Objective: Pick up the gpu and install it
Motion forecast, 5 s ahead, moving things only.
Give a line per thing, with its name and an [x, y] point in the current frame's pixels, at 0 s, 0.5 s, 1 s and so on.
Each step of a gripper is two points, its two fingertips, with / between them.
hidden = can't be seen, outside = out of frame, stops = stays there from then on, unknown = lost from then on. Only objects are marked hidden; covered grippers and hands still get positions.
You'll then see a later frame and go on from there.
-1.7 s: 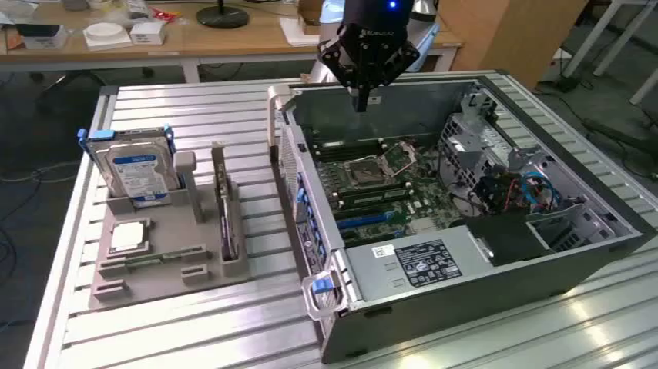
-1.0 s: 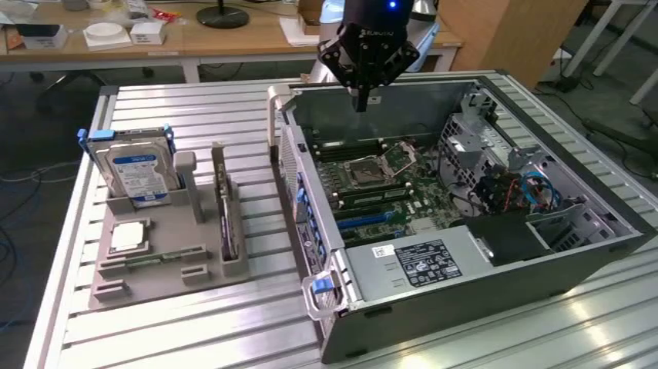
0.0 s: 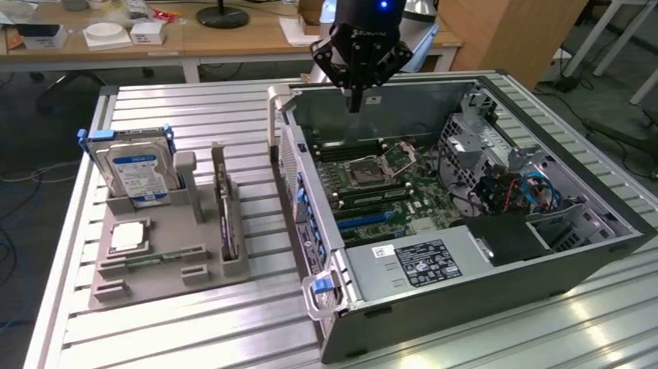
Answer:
gripper: [352, 109]/[351, 109] [347, 109]/[347, 109] [342, 109]/[342, 109] [338, 110]/[338, 110] [334, 110]/[334, 110] [328, 111]/[327, 111] [321, 111]/[321, 111] [314, 112]/[314, 112] [307, 113]/[306, 113] [299, 114]/[299, 114] [291, 114]/[291, 114]

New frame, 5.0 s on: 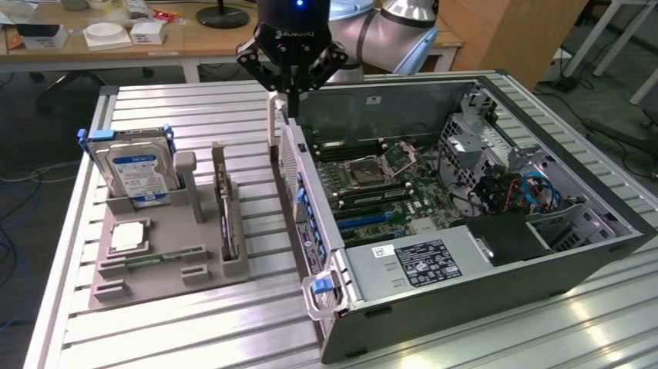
gripper: [291, 114]/[291, 114] [283, 115]/[283, 115] [275, 116]/[274, 116] [266, 117]/[266, 117] [257, 118]/[257, 118] [248, 118]/[248, 118] [239, 119]/[239, 119] [230, 120]/[230, 120] [220, 121]/[220, 121] [210, 122]/[210, 122] [207, 123]/[207, 123]

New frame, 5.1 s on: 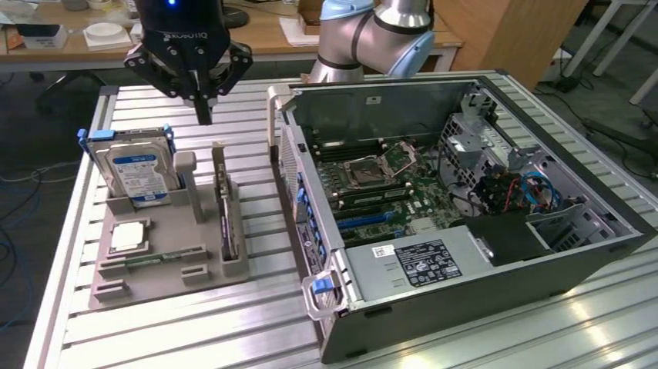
gripper: [206, 123]/[206, 123] [206, 123]/[206, 123] [206, 123]/[206, 123] [212, 122]/[199, 123] [222, 121]/[188, 123] [227, 119]/[182, 122] [228, 118]/[178, 122] [228, 124]/[177, 129] [229, 134]/[179, 139] [230, 139]/[180, 145] [230, 145]/[181, 151]

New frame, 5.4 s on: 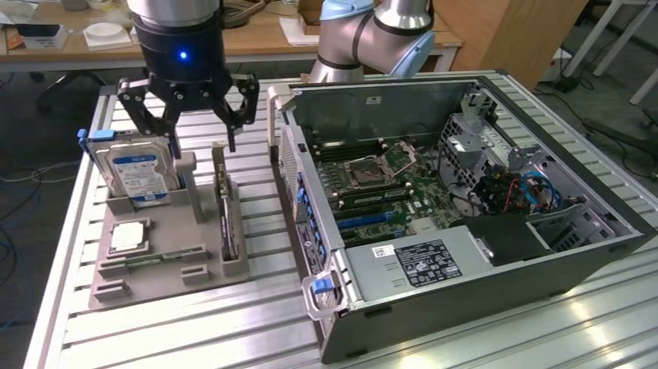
gripper: [230, 150]/[182, 156] [232, 155]/[184, 161] [232, 160]/[185, 166] [233, 165]/[186, 172] [234, 170]/[188, 177] [236, 175]/[190, 182] [237, 179]/[192, 186] [239, 184]/[194, 191] [240, 188]/[196, 195] [241, 192]/[198, 199] [242, 196]/[199, 203]

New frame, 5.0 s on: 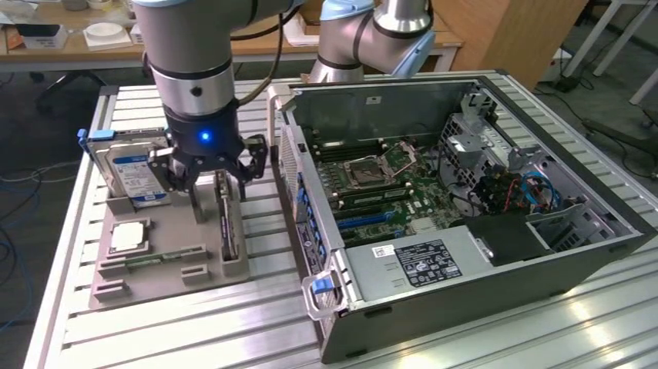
gripper: [242, 196]/[199, 203] [242, 200]/[200, 207] [243, 204]/[201, 211] [243, 207]/[202, 215] [244, 211]/[203, 218] [244, 214]/[204, 221] [244, 214]/[204, 221] [243, 215]/[206, 222] [238, 217]/[211, 221] stops

